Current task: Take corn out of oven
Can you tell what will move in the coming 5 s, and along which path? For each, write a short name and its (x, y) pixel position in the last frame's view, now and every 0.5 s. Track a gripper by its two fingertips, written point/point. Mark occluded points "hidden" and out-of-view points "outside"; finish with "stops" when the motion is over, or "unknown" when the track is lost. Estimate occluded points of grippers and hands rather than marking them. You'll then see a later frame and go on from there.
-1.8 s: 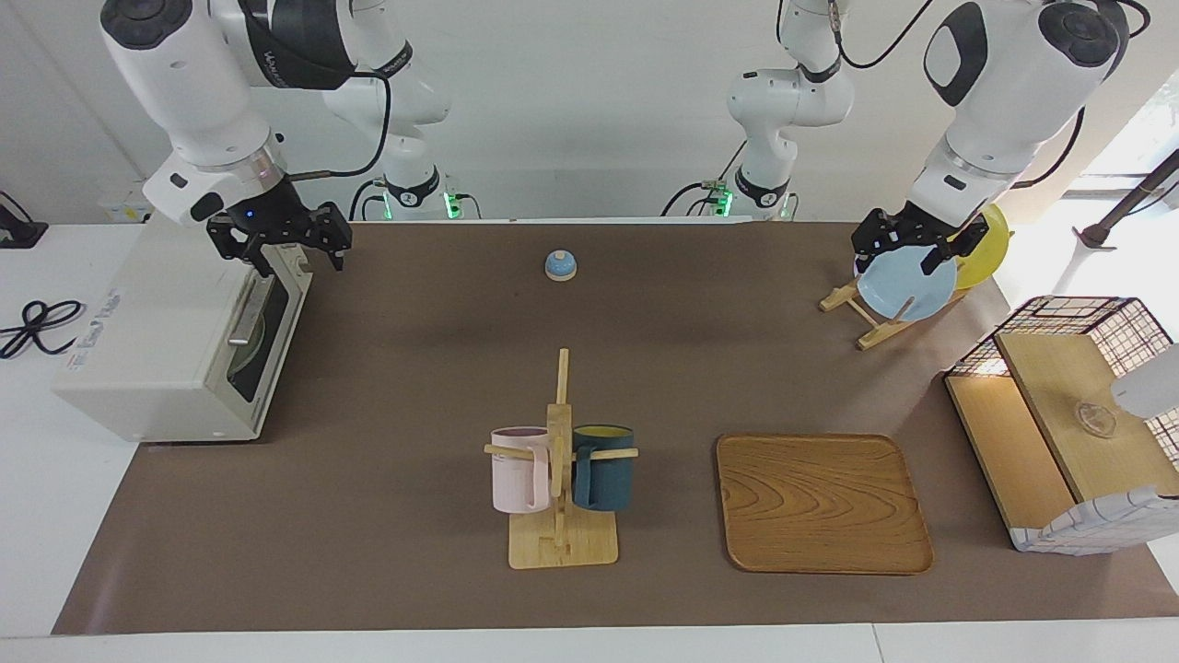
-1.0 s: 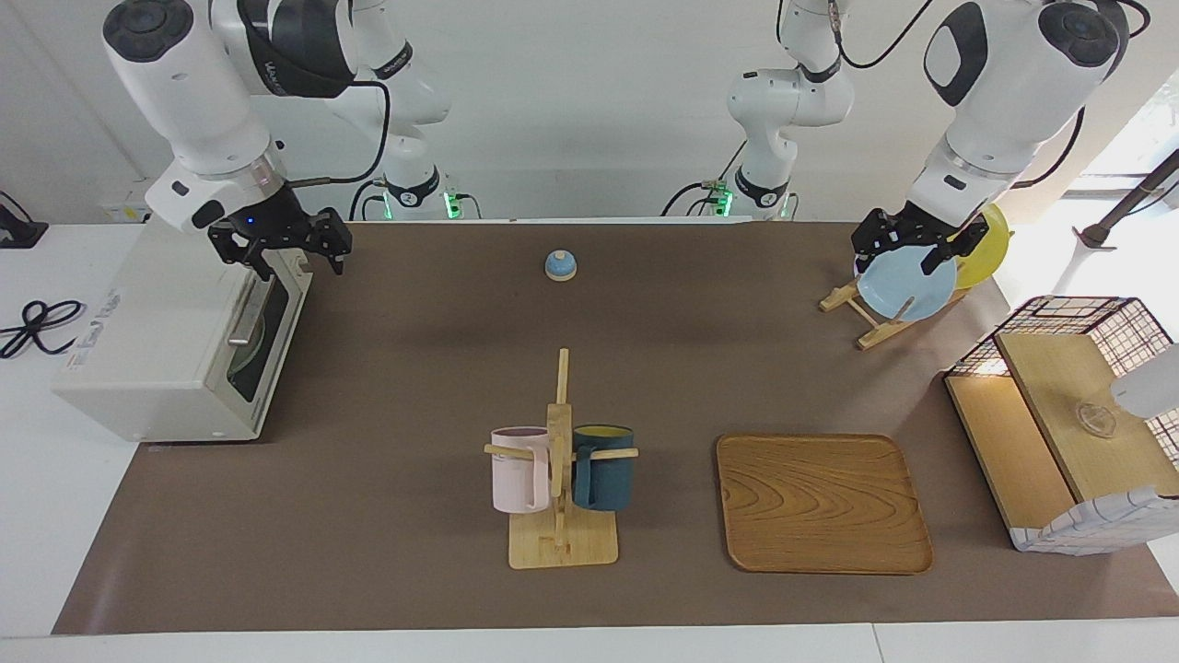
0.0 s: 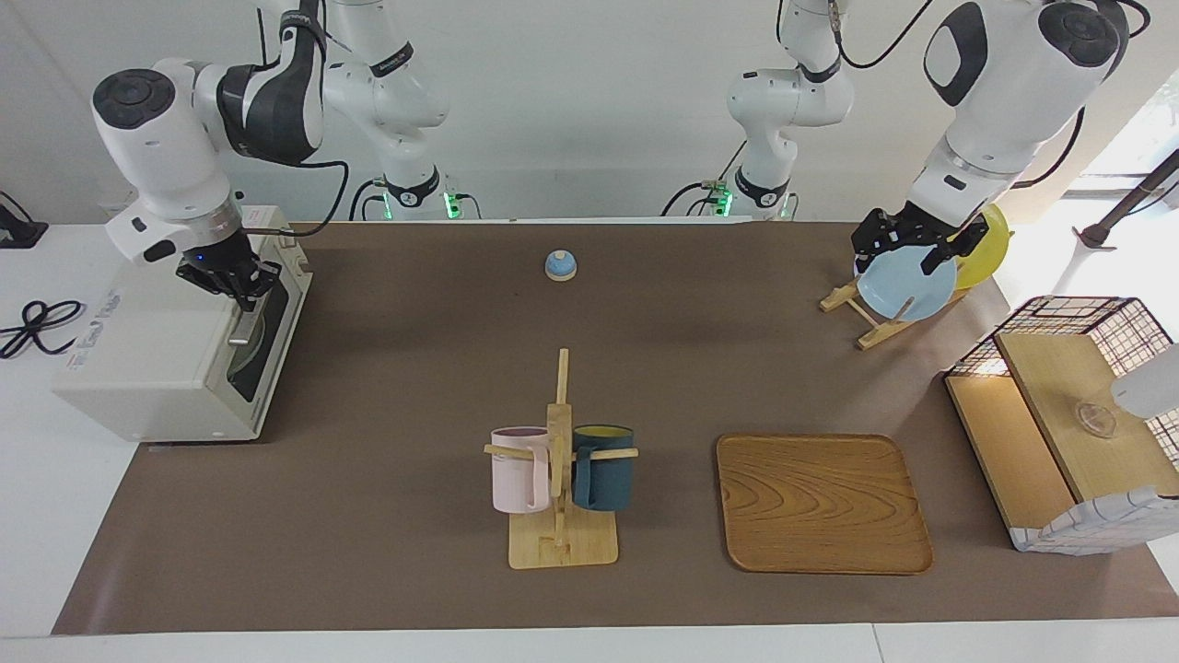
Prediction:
toaster oven door: (262, 337) (262, 337) (264, 337) (277, 337) (296, 341) (313, 350) (322, 358) stops
pale green plate: hidden hidden hidden (232, 341) (239, 342) (248, 344) (255, 346) stops
yellow corn cob: hidden hidden hidden (230, 333) (237, 335) (249, 337) (262, 339) (267, 340) stops
robot's right gripper: (247, 307)/(248, 307) (242, 309)/(243, 309) (246, 311)/(246, 311) (279, 316)/(279, 316) (330, 340)/(330, 340) (352, 355)/(353, 355) (369, 370)/(370, 370) (371, 370)/(372, 370) (334, 343)/(365, 344) (301, 334)/(322, 336) (312, 338)/(328, 338)

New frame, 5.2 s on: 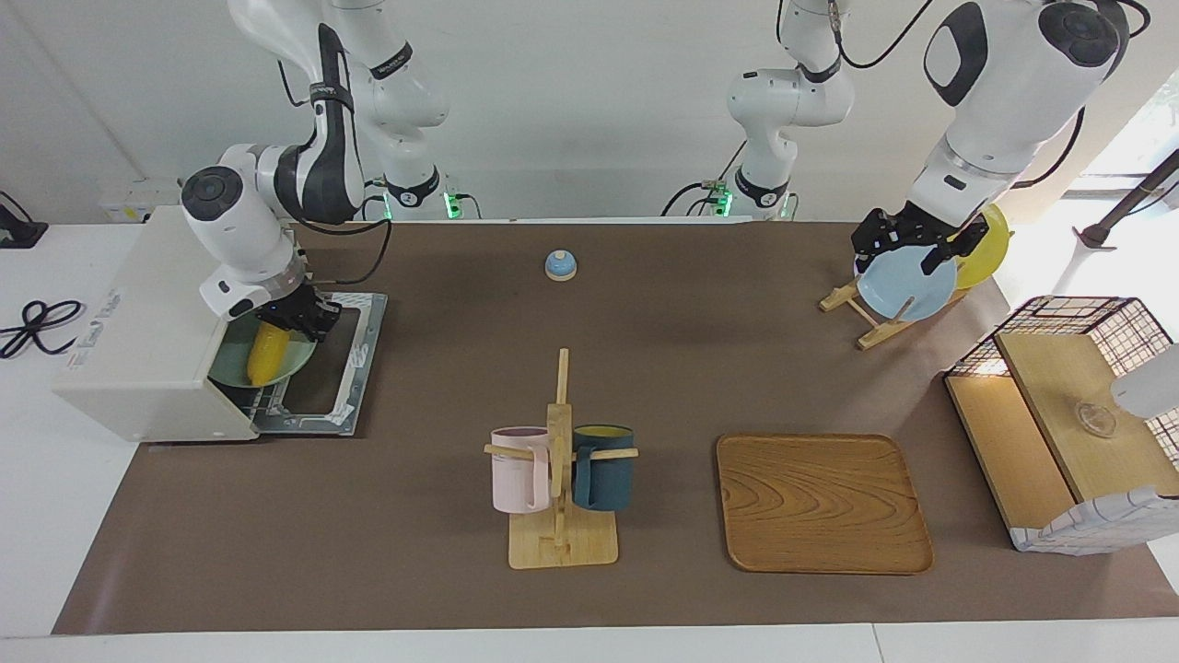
pale green plate: (263, 346) (278, 346) (385, 340) (506, 341) (565, 352) (572, 361) stops
yellow corn cob: (271, 343) (271, 341) (369, 332) (489, 333) (551, 343) (568, 361) stops
robot's left gripper: (865, 269)/(926, 269) (865, 269)/(926, 269) (865, 269)/(926, 269) (865, 269)/(926, 269) (865, 269)/(926, 269) (865, 269)/(926, 269) (847, 268)/(909, 270) (719, 263)/(777, 279) (592, 296)/(641, 318) (553, 345)/(598, 365) (553, 354)/(597, 374)
robot's right gripper: (314, 339)/(321, 339) (329, 334)/(331, 334) (429, 328)/(431, 329) (565, 333)/(566, 333) (617, 363)/(618, 364) (613, 371)/(634, 375) (497, 365)/(541, 370) (402, 371)/(417, 374) (388, 370)/(388, 371) (376, 368)/(376, 368) (371, 362)/(371, 363)

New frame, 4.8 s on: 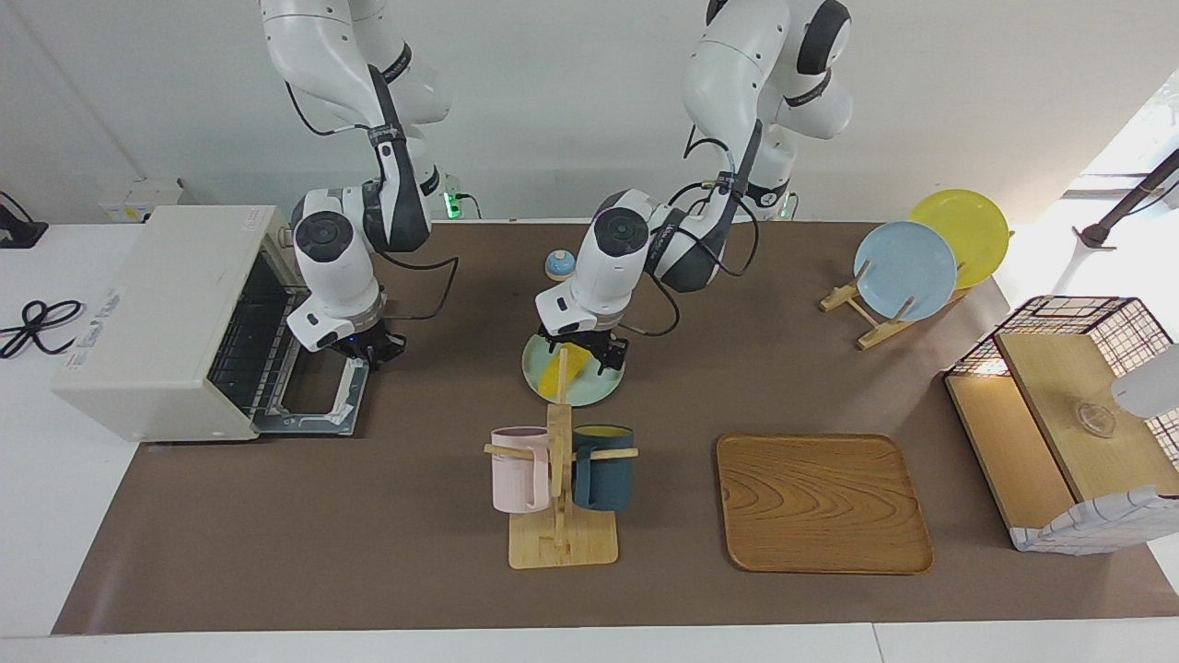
toaster oven door: (322, 361) (306, 347) (276, 337) (263, 337) stops
yellow corn cob: (567, 363) (565, 365) (564, 365) (572, 366) (685, 370) (767, 426) (817, 479) (824, 496) stops
robot's left gripper: (554, 355)/(598, 374) (550, 353)/(594, 373) (554, 356)/(586, 371) (561, 356)/(586, 366) (668, 362)/(699, 368) (777, 416)/(808, 418) (808, 488)/(839, 487) (812, 497)/(842, 495) (813, 495)/(867, 492) (846, 431)/(903, 425) (872, 307)/(931, 302)
robot's right gripper: (374, 367)/(375, 367) (344, 343)/(345, 343) (283, 317)/(284, 317) (252, 295)/(259, 295) (255, 274)/(302, 272) (261, 277)/(328, 270) (273, 278)/(340, 271) (275, 275)/(342, 269) (276, 269)/(342, 263) (263, 265)/(329, 260) (256, 262)/(322, 257)

